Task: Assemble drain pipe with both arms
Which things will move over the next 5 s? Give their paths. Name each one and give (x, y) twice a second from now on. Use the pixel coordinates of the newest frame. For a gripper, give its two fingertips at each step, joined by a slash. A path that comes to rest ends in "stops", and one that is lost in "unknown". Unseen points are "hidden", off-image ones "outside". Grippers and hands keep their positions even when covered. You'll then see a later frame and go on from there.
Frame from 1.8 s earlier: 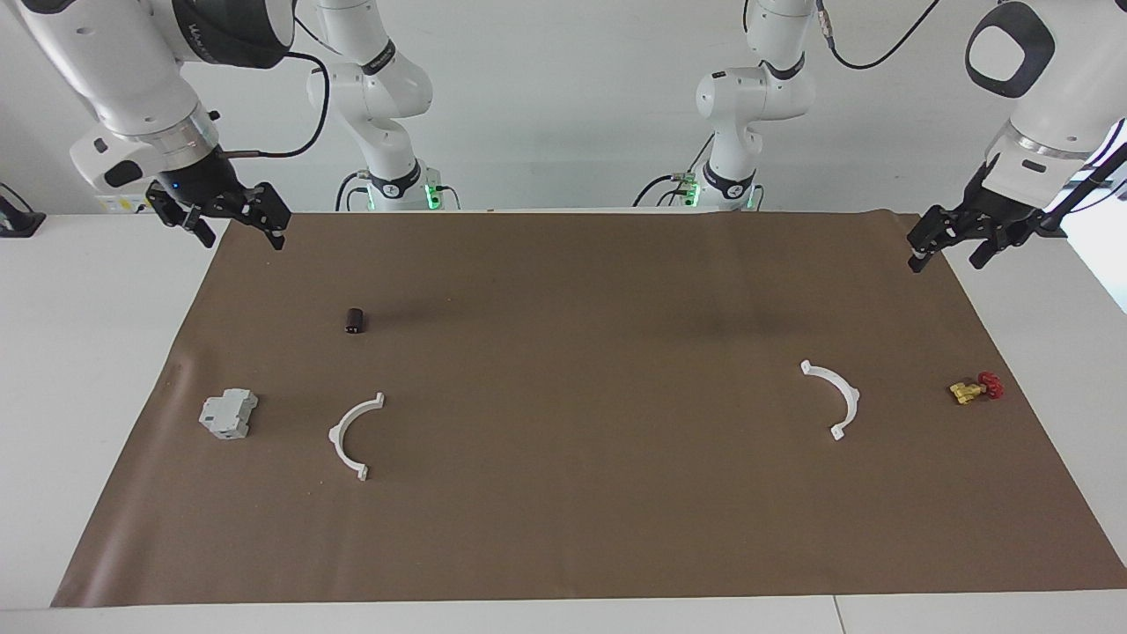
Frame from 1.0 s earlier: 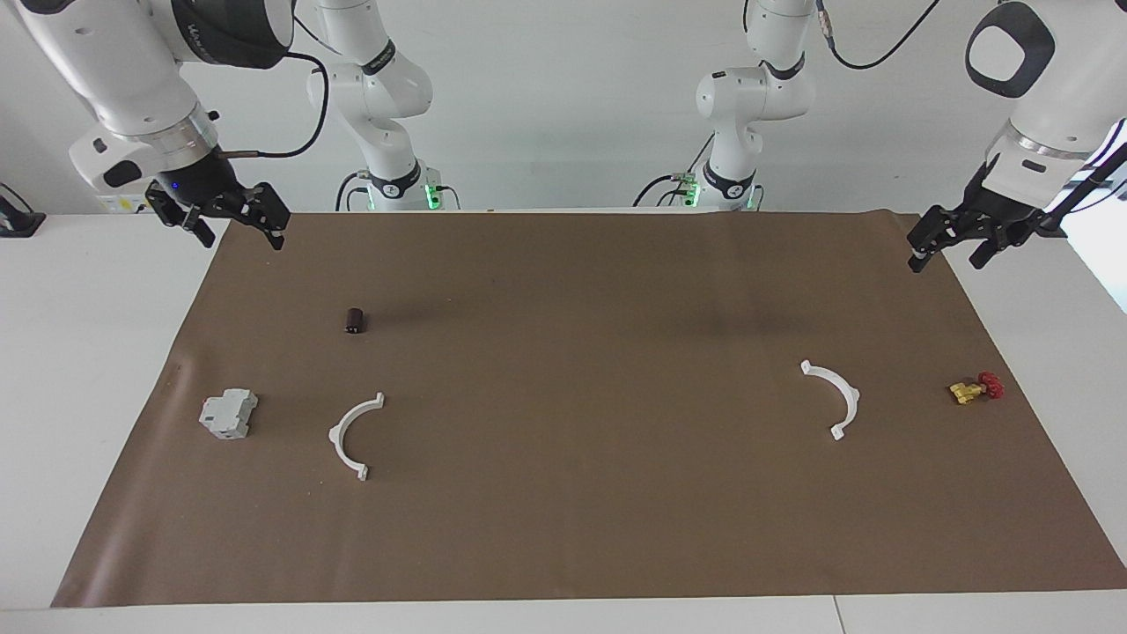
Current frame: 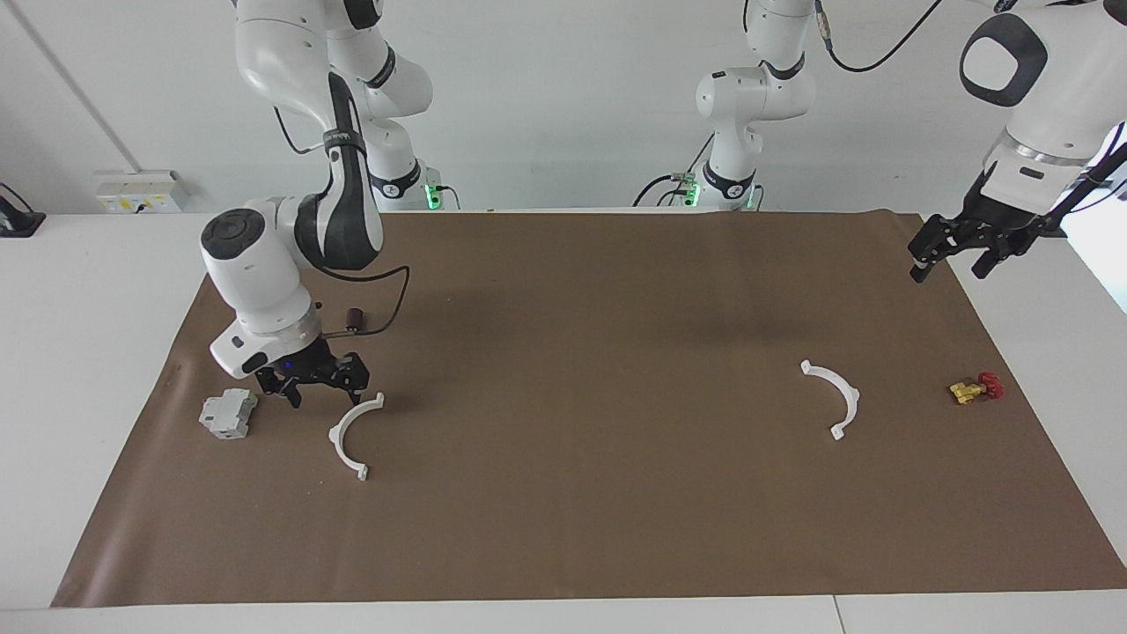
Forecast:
white half-ring pipe clamp: (354, 435) (354, 435) (354, 435) (354, 435) (354, 434) (366, 428) (453, 409) (580, 389) (596, 399) (599, 407) (599, 409)
white half-ring pipe clamp: (833, 398) (833, 398) (833, 398) (833, 398) (833, 399) (833, 400) (834, 400) (838, 402) (839, 402) (831, 404) (778, 406)
robot's left gripper: (918, 288)/(975, 284) (875, 355)/(928, 351) (853, 395)/(903, 391) (834, 400)/(879, 397) (839, 402)/(868, 399) (849, 402)/(859, 401) (850, 402)/(861, 401) (855, 403)/(865, 401) (858, 404)/(869, 403) (859, 401)/(870, 400) (793, 406)/(805, 404)
robot's right gripper: (296, 413)/(348, 409) (310, 423)/(350, 419) (311, 432)/(348, 429) (320, 441)/(350, 438) (324, 439)/(352, 436) (332, 439)/(343, 438) (435, 414)/(447, 414) (571, 392)/(582, 392) (571, 407)/(581, 407) (569, 410)/(595, 409) (476, 406)/(520, 405)

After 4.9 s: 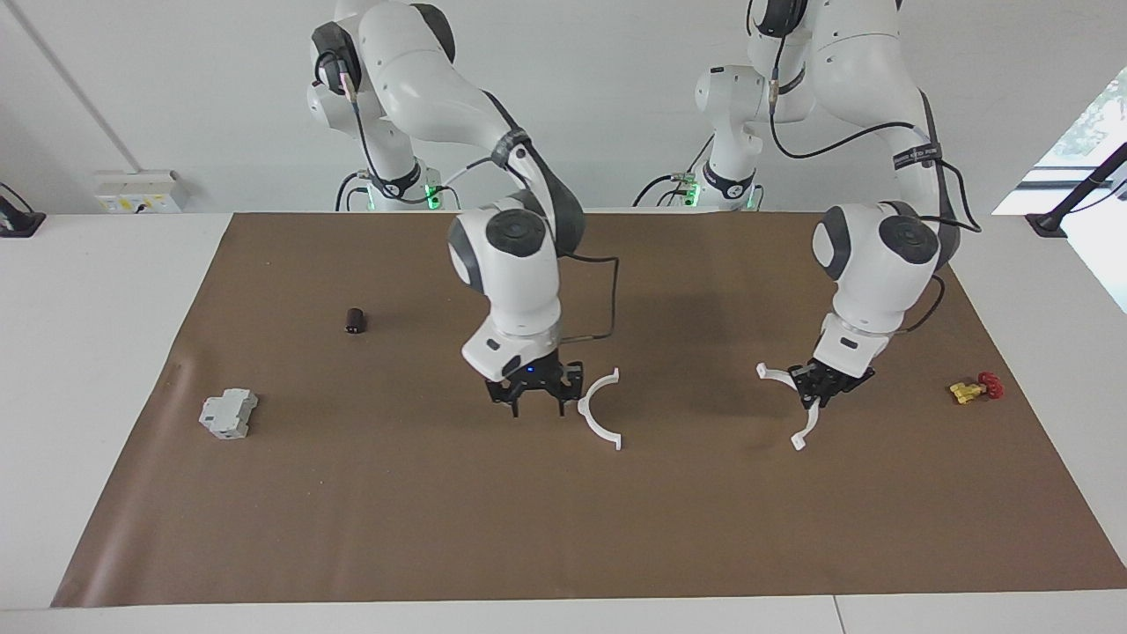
white half-ring pipe clamp: (792, 405) (705, 412) (680, 422) (664, 423) (659, 423) (648, 416) (637, 409) stops
robot's left gripper: (810, 406)/(821, 404) (720, 413)/(731, 412) (689, 428)/(700, 427) (675, 428)/(687, 427) (669, 425)/(680, 425) (654, 418)/(665, 418) (645, 415)/(656, 415) (645, 413)/(656, 413) (644, 411)/(655, 411) (633, 409)/(673, 410) (717, 404)/(769, 398)
robot's right gripper: (510, 412)/(553, 411) (315, 329)/(375, 329) (226, 265)/(293, 269) (247, 243)/(312, 245) (245, 237)/(309, 240) (244, 242)/(308, 245) (242, 242)/(307, 245) (231, 236)/(295, 239) stops

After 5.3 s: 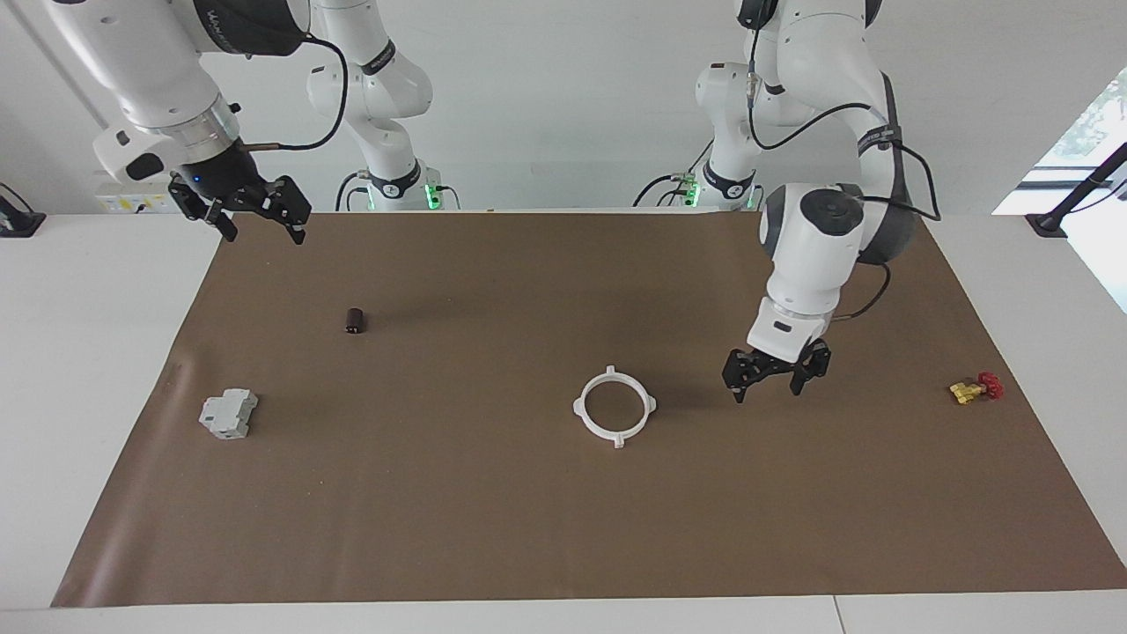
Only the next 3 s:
robot's left gripper: (770, 391)/(823, 383) (846, 345)/(900, 338) (883, 292)/(939, 285) (914, 263)/(968, 255) (911, 259)/(965, 252) (921, 258)/(974, 250) (930, 256)/(982, 249)

